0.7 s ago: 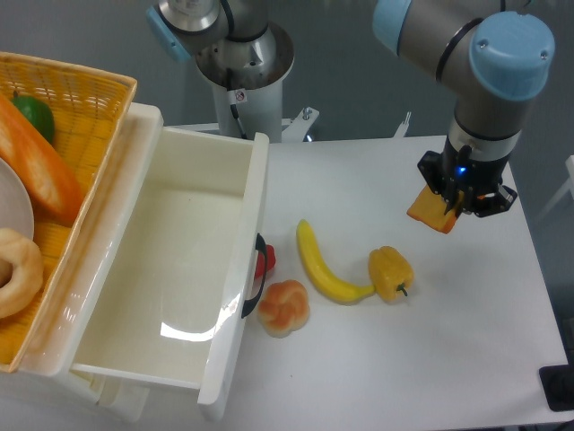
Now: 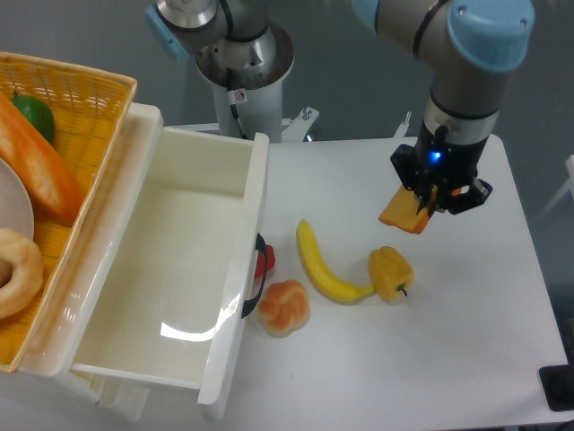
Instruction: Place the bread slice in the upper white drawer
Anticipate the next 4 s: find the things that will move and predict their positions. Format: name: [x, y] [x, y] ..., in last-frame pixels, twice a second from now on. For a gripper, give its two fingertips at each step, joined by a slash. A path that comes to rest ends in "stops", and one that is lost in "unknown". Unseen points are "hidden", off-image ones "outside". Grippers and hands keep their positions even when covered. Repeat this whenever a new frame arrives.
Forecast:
bread slice: [410, 208] [326, 194] [243, 180] [196, 206] [216, 247] [223, 257] stops
gripper: [428, 218]/[428, 218] [383, 196]/[383, 196] [258, 172]/[258, 172] [202, 196]/[202, 196] [219, 259]/[185, 241] [241, 253]/[190, 227] [312, 237]/[253, 218] [418, 229]/[357, 213] [452, 238]/[402, 212]

